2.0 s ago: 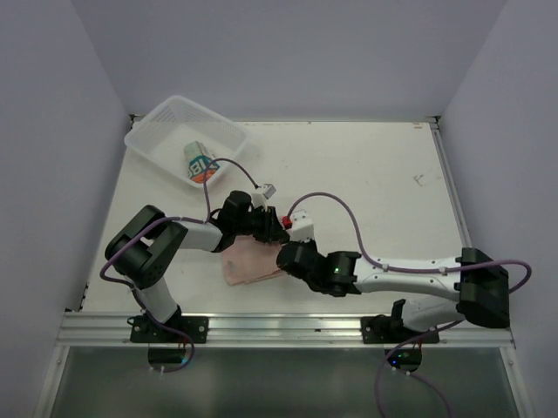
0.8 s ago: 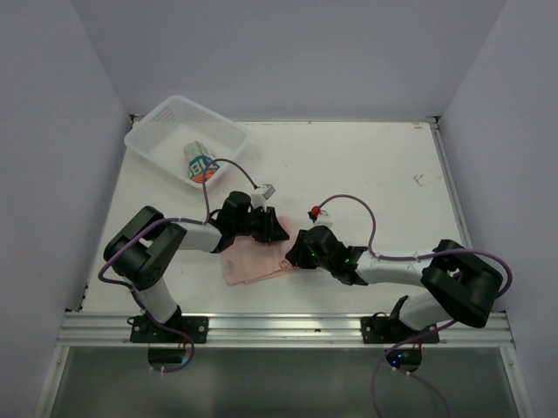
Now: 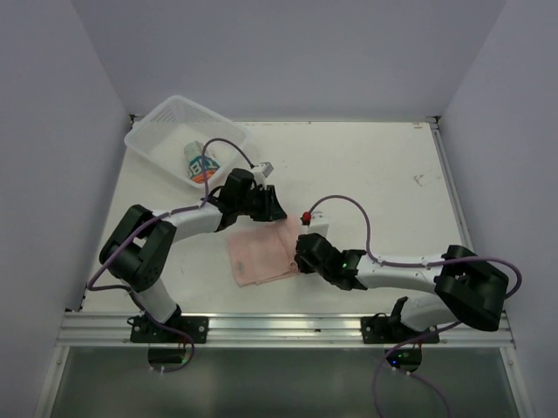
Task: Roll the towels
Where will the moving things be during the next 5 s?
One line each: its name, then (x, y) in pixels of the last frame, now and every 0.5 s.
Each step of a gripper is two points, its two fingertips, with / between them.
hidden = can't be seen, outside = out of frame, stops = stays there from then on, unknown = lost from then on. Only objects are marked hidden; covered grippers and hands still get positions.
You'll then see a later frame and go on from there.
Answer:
pink towel: (266, 251) (267, 254) (273, 252) (276, 252) (276, 253) (277, 256) stops
robot's left gripper: (280, 215)/(286, 216) (277, 209)/(283, 210) (278, 207)/(284, 208) (289, 223)/(294, 224) (289, 231)/(294, 232) (291, 232)/(296, 233) (291, 233)/(296, 234) (291, 233)/(296, 235) (289, 234)/(295, 235) (288, 234)/(293, 236) (287, 207)/(294, 208)
robot's right gripper: (297, 257)/(300, 257) (301, 257)/(304, 256) (300, 258)/(302, 256) (296, 257)/(298, 256) (297, 258)/(298, 256) (298, 266)/(306, 256) (294, 258)/(311, 250) (303, 254)/(322, 250) (299, 259)/(317, 258) (303, 261)/(307, 260) (307, 257)/(312, 256)

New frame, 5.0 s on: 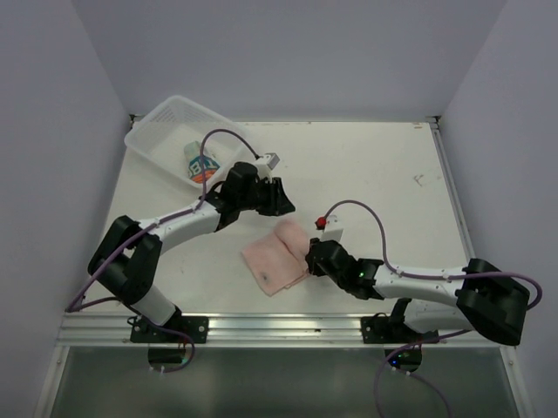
pink towel: (280, 257) (278, 258) (275, 259) (272, 260) (271, 260) (270, 260) (269, 260) (269, 260) (272, 256) (276, 255) (277, 255)
robot's left gripper: (287, 207)/(294, 208) (281, 218)/(288, 219) (281, 223)/(287, 224) (279, 241)/(286, 243) (281, 242)/(287, 244) (281, 243)/(287, 244) (280, 244)/(286, 245) (280, 240)/(287, 241) (280, 217)/(287, 218) (281, 231)/(287, 232) (277, 244)/(283, 245)
robot's right gripper: (307, 257)/(313, 256) (303, 257)/(308, 255) (291, 264)/(296, 262) (286, 268)/(291, 265) (280, 271)/(296, 263) (291, 260)/(310, 257) (282, 267)/(299, 267) (287, 267)/(289, 267) (291, 262)/(293, 262) (285, 265)/(287, 264) (285, 267)/(294, 262)

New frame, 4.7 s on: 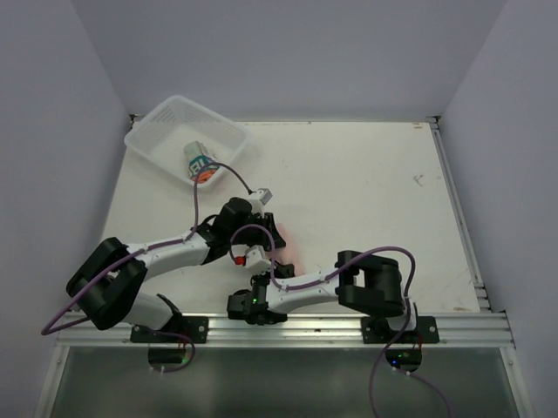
pink towel: (277, 255) (277, 256) (276, 256) (275, 257) (273, 256) (268, 254) (268, 256) (268, 257) (268, 259) (262, 257) (252, 255)
robot's left gripper: (278, 242)/(285, 244) (277, 244)/(284, 245) (277, 245)/(283, 246) (276, 246)/(282, 247) (266, 238)/(273, 239) (263, 223)/(271, 223) (260, 245)/(268, 245) (259, 246)/(267, 247) (259, 247)/(266, 247) (254, 244)/(268, 244) (237, 238)/(259, 234)
robot's right gripper: (288, 265)/(290, 264) (281, 267)/(297, 261) (293, 258)/(311, 256) (282, 267)/(298, 266) (286, 267)/(291, 266) (276, 270)/(282, 267) (272, 272)/(280, 267) (262, 279)/(283, 268) (268, 274)/(291, 266) (268, 276)/(277, 273) (259, 273)/(267, 270)

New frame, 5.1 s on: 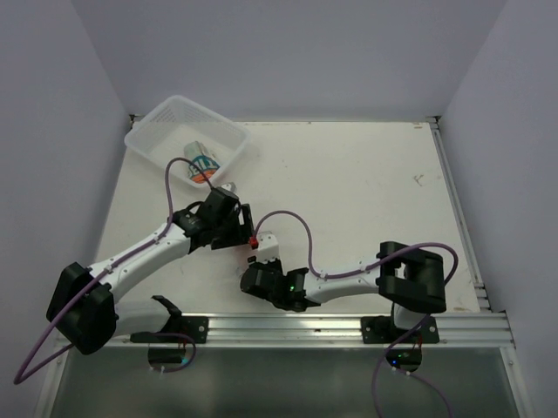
pink towel: (248, 254) (250, 254) (251, 254) (251, 254) (251, 253) (244, 236) (218, 192) (182, 136) (173, 128) (173, 137) (173, 145)
robot's left gripper: (233, 243)/(256, 239) (229, 256)/(252, 251) (237, 256)/(252, 253) (241, 256)/(251, 253) (242, 254)/(251, 252) (234, 241)/(243, 240) (223, 192)/(232, 189) (171, 127)/(180, 122) (148, 129)/(156, 125) (163, 145)/(170, 142) (168, 147)/(175, 143)
robot's right gripper: (255, 272)/(264, 269) (249, 273)/(257, 270) (248, 272)/(256, 269) (247, 277)/(268, 269) (277, 273)/(301, 266) (286, 274)/(310, 268) (294, 270)/(318, 265) (297, 264)/(322, 259) (300, 260)/(324, 257) stops

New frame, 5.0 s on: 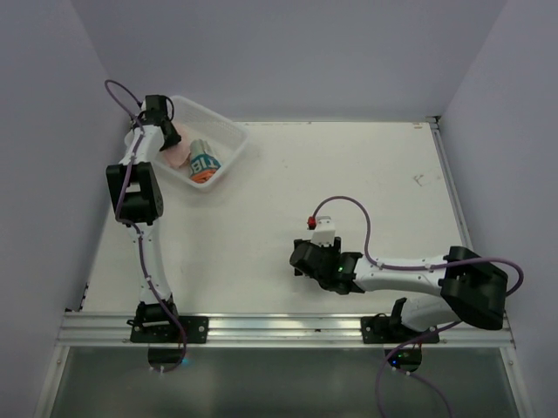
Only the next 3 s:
robot's left gripper: (168, 147)/(175, 143) (163, 147)/(182, 138) (149, 124)/(175, 111) (178, 152)/(208, 147) (183, 187)/(212, 185) stops
robot's right gripper: (299, 260)/(323, 258) (296, 259)/(319, 257) (295, 246)/(324, 243) (314, 215)/(344, 215) (333, 209)/(364, 209) (342, 212)/(374, 214) (343, 214)/(375, 216)

